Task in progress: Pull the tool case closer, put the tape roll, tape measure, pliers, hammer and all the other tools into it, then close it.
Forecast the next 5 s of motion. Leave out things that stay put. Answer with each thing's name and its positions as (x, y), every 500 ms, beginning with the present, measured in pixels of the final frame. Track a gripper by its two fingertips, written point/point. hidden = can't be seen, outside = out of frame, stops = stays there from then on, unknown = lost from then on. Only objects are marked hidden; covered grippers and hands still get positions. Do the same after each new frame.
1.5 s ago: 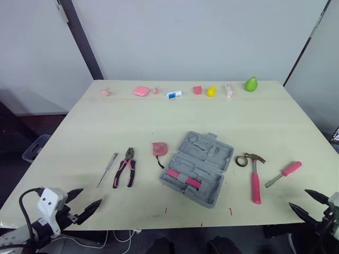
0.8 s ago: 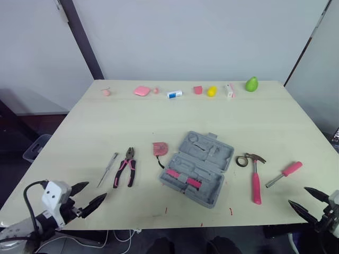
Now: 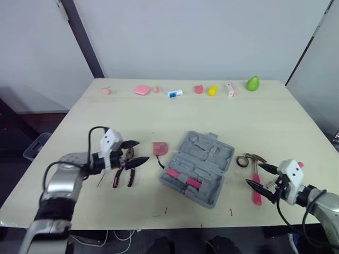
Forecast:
gray tool case: (197, 169) (197, 169) (197, 169) (197, 169) (198, 170) (199, 171) (199, 174) (198, 179) (199, 185) (200, 192) (197, 196)
left gripper: (140, 142)/(150, 157) (155, 145)/(162, 155) (170, 148)/(174, 153) (179, 150)/(181, 152) (179, 151)/(181, 153) (179, 153)/(181, 155) (178, 158)/(180, 159) (177, 164)/(178, 166) (175, 174)/(176, 176) (173, 185)/(173, 186) (170, 188)/(171, 189)
right gripper: (245, 179)/(258, 165) (239, 177)/(247, 167) (233, 175)/(237, 170) (228, 174)/(229, 172) (227, 174)/(228, 173) (225, 174)/(227, 173) (225, 176)/(226, 175) (225, 180)/(226, 179) (225, 183)/(226, 182) (224, 187)/(225, 186) (223, 191)/(224, 190)

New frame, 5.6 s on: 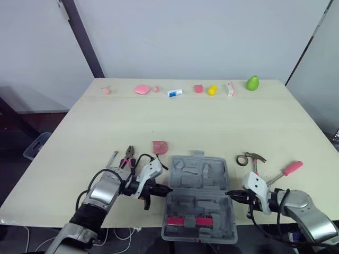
left gripper: (172, 189)/(173, 191) (172, 191)/(172, 193) (172, 193)/(172, 195) (171, 195)/(171, 196) (170, 194)/(171, 196) (170, 194)/(171, 196) (171, 194)/(171, 195) (171, 194)/(171, 195) (155, 189)/(156, 191) (100, 184)/(113, 194) (88, 181)/(102, 196)
right gripper: (225, 194)/(226, 193) (225, 196)/(226, 194) (225, 197)/(226, 195) (224, 197)/(225, 196) (223, 196)/(225, 195) (223, 195)/(224, 194) (224, 195)/(225, 194) (234, 198)/(235, 197) (245, 189)/(246, 187) (273, 201)/(286, 190) (291, 205)/(307, 192)

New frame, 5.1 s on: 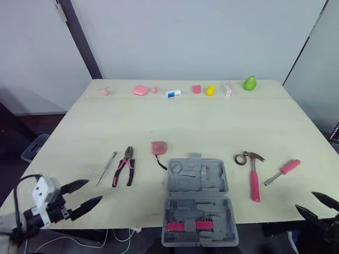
black tape roll: (242, 160) (242, 160) (242, 160) (242, 160) (240, 159) (219, 157) (184, 159) (174, 167) (176, 169) (174, 169) (173, 169)
left gripper: (89, 180)/(103, 196) (132, 161)/(140, 183) (155, 156)/(160, 181) (163, 156)/(167, 183) (163, 155)/(167, 184) (154, 159)/(160, 186) (139, 163)/(148, 188) (133, 164)/(143, 188) (134, 163)/(145, 185) (136, 164)/(146, 186) (136, 165)/(146, 188)
right gripper: (295, 205)/(311, 192) (262, 181)/(270, 163) (247, 173)/(250, 154) (245, 172)/(245, 160) (241, 165)/(241, 160) (221, 162)/(221, 159) (186, 164)/(186, 161) (176, 173)/(176, 170) (177, 174)/(178, 171) (174, 175)/(175, 170) (174, 175)/(175, 170)

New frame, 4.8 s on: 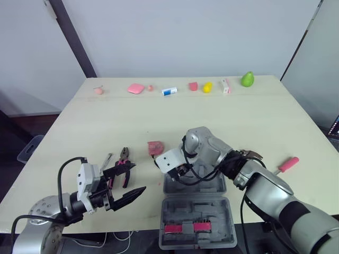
left gripper: (136, 164)/(147, 187) (136, 167)/(146, 189) (135, 169)/(144, 192) (135, 170)/(144, 193) (135, 171)/(144, 194) (135, 171)/(144, 194) (135, 171)/(143, 195) (134, 171)/(143, 194) (136, 169)/(145, 191) stops
right gripper: (175, 175)/(175, 170) (173, 175)/(174, 169) (172, 174)/(173, 170) (173, 174)/(174, 171) (173, 174)/(174, 171) (174, 174)/(174, 171) (174, 174)/(174, 171) (173, 174)/(173, 170) (169, 170)/(171, 166) (166, 166)/(168, 161) (166, 166)/(167, 160)

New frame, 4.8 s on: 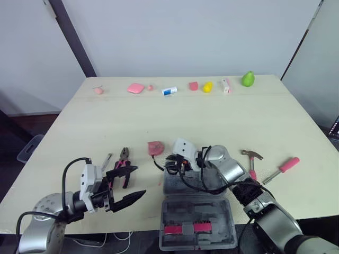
left gripper: (139, 167)/(147, 190) (138, 169)/(146, 192) (129, 164)/(140, 184) (113, 168)/(127, 185) (95, 183)/(110, 196) (94, 187)/(109, 196) (124, 174)/(136, 178) (154, 160)/(163, 159) (154, 159)/(164, 158) (155, 158)/(164, 158) (157, 158)/(160, 158)
right gripper: (166, 165)/(167, 158) (167, 168)/(168, 162) (181, 150)/(184, 144) (231, 156)/(238, 150) (281, 187)/(294, 180) (286, 197)/(304, 186) (265, 182)/(278, 167) (244, 167)/(252, 147) (243, 165)/(252, 146) (242, 163)/(252, 145) (242, 166)/(252, 147)

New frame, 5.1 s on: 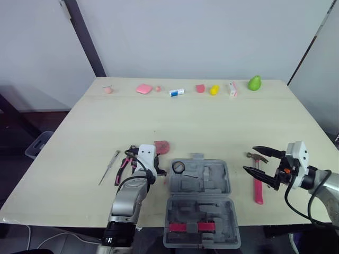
pink tape measure: (162, 148) (162, 148) (162, 148) (162, 148) (162, 148) (162, 148) (161, 149) (158, 156) (156, 164) (152, 177) (150, 185)
left gripper: (157, 158)/(159, 158) (157, 157)/(159, 157) (156, 157)/(158, 157) (155, 159)/(157, 159) (154, 163)/(157, 163) (156, 160)/(160, 160) (157, 158)/(159, 158) (155, 164)/(157, 164) (153, 171)/(155, 172) (149, 186)/(151, 187) (147, 195)/(149, 196)
right gripper: (243, 167)/(252, 148) (243, 167)/(252, 147) (241, 169)/(249, 149) (241, 172)/(248, 150) (242, 173)/(248, 151) (242, 174)/(249, 152) (241, 174)/(249, 153) (240, 175)/(247, 153) (238, 177)/(245, 154) (234, 185)/(237, 158) (231, 189)/(233, 161)

